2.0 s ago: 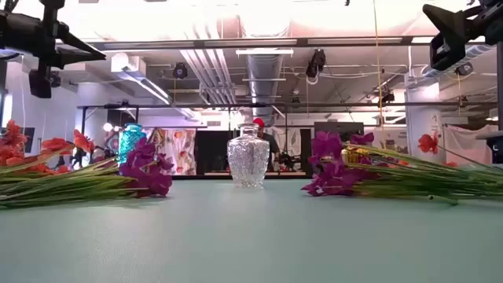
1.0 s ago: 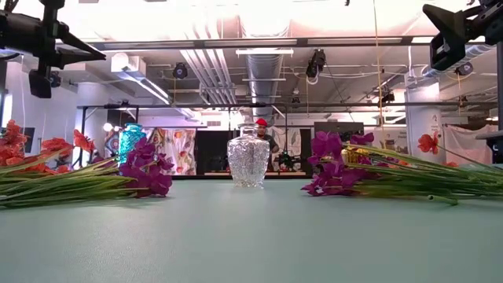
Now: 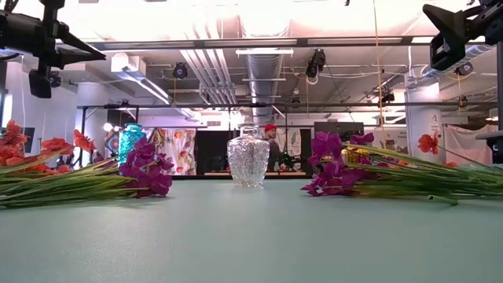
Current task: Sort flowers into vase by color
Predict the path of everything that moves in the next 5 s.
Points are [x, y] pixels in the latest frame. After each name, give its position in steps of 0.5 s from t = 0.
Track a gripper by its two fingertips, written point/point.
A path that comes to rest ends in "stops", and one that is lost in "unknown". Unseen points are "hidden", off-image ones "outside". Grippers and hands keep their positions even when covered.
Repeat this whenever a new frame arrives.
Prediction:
robot's left gripper: [105, 55]/[105, 55] [105, 55]/[105, 55] [105, 55]/[105, 55] [105, 55]/[105, 55] [105, 55]/[105, 55] [105, 55]/[105, 55] [105, 55]/[105, 55] [105, 55]/[105, 55] [105, 55]/[105, 55] outside outside
robot's right gripper: outside/[424, 17] outside/[424, 17] outside/[424, 17] outside/[424, 17] outside/[424, 17] outside/[424, 17] outside/[424, 17] [416, 9]/[405, 32] stops

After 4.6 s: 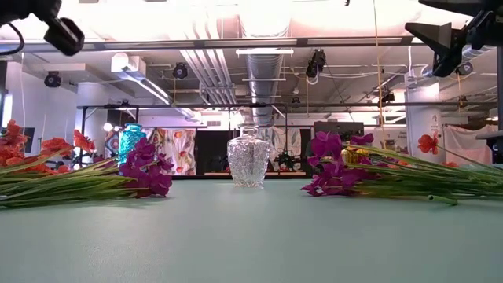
robot's left gripper: outside outside outside [103, 82]/[103, 82] [98, 60]/[98, 60] [57, 99]/[57, 99] [65, 94]/[65, 94] [67, 121]/[79, 117] [54, 176]/[76, 181] [53, 198]/[75, 208] [64, 203]/[77, 209]

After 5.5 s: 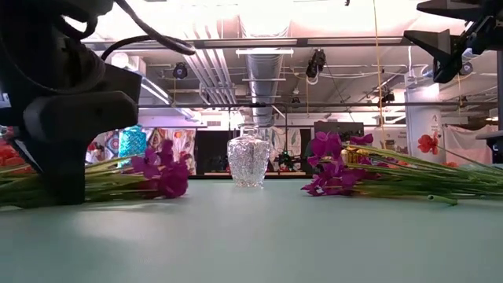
purple flower bunch: [110, 182] [149, 95] [174, 33] [176, 9] [175, 12] [192, 14] [215, 23] [228, 36] [242, 49] [248, 59] [251, 67]
robot's left gripper: [72, 204]/[72, 205] [93, 135]/[93, 135] outside outside [168, 4]/[168, 4] [182, 0]/[182, 0] [230, 23]/[230, 23] [245, 41]/[245, 41] [247, 56]/[247, 56] [250, 69]/[256, 63] [246, 91]/[257, 81]
robot's right gripper: [415, 18]/[404, 39] [415, 18]/[404, 39] [415, 18]/[404, 40] [410, 25]/[402, 45] [410, 25]/[402, 45] [406, 31]/[401, 50] stops

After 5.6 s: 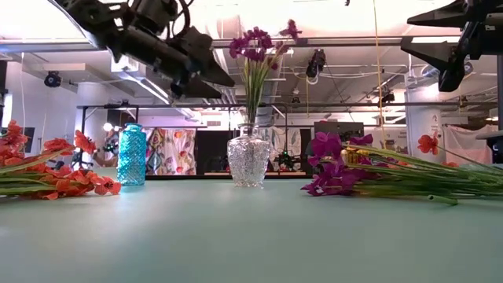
orange flower bunch: [450, 167] [450, 167] [450, 167] [450, 167] [450, 167] [450, 167] [450, 167] [449, 168] [453, 162] [459, 141] [439, 108]
purple flower bunch: [395, 175] [395, 175] [395, 175] [395, 175] [395, 175] [395, 175] [395, 175] [395, 175] [400, 173] [405, 164] [379, 141]
purple flower bunch: [390, 176] [390, 176] [390, 176] [390, 176] [390, 176] [390, 176] [390, 176] [390, 176] [392, 177] [415, 175] [431, 174]
robot's left gripper: [222, 96]/[234, 85] [177, 103]/[192, 83] [132, 73]/[139, 44] [124, 86]/[126, 68] [120, 102]/[122, 92] [119, 116]/[119, 115] [118, 122]/[118, 123] [119, 122]/[119, 122] [119, 122]/[120, 122] stops
robot's right gripper: [406, 30]/[401, 51] [407, 28]/[401, 50] [413, 28]/[404, 56] [412, 70]/[420, 90] [479, 105]/[491, 120] [482, 157]/[494, 162] [471, 178]/[488, 178] [484, 204]/[493, 200] outside outside [458, 94]/[458, 94]

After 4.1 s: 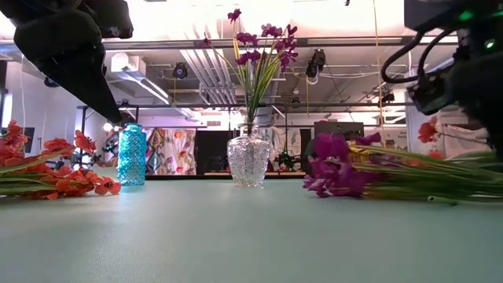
orange flower bunch: [454, 160] [461, 136] [426, 99] [406, 90] [395, 93] [395, 86] [389, 75] [375, 35] [361, 14] [352, 23] [355, 43]
purple flower bunch: [401, 172] [406, 162] [364, 132] [337, 126] [322, 126] [326, 133] [303, 175] stops
purple flower bunch: [393, 177] [420, 175] [432, 174] [432, 174] [432, 174] [432, 174] [432, 178] stops
robot's left gripper: [119, 122]/[120, 122] [119, 122]/[120, 122] [121, 120]/[123, 121] [132, 115]/[133, 112] [180, 73]/[174, 59] [193, 61]/[189, 47] [264, 57]/[276, 60] [246, 36]/[252, 32] outside [163, 7]/outside [160, 9]/outside
robot's right gripper: outside outside [445, 87]/[445, 87] [460, 93]/[460, 93] [425, 95]/[425, 95] [441, 87]/[441, 87] [430, 82]/[430, 82] [401, 61]/[401, 61] outside [353, 31]/[353, 32] [355, 50]/[355, 50]

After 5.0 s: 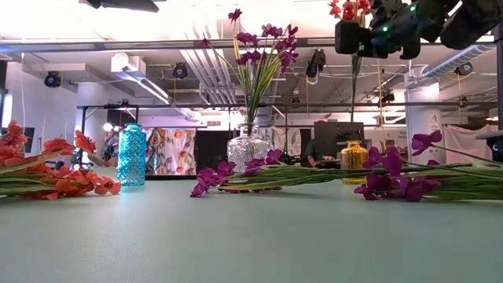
orange flower bunch: [355, 43] [357, 53] [358, 62] [357, 67] [355, 72] [352, 93] [350, 107] stops
robot's left gripper: [160, 9]/outside [160, 9]/outside [159, 9]/outside [159, 10]/outside [159, 10]/outside [159, 10]/outside [159, 10]/outside [158, 10]/outside [158, 16]/outside [87, 67]/[85, 28] outside
robot's right gripper: [355, 50]/[355, 50] [359, 62]/[359, 62] [359, 67]/[359, 67] [358, 70]/[358, 70] [354, 76]/[357, 76] [349, 81]/[360, 81] [345, 87]/[362, 87] [345, 93]/[362, 99] [326, 79]/[334, 97] [342, 80]/[347, 95] [343, 81]/[349, 96]

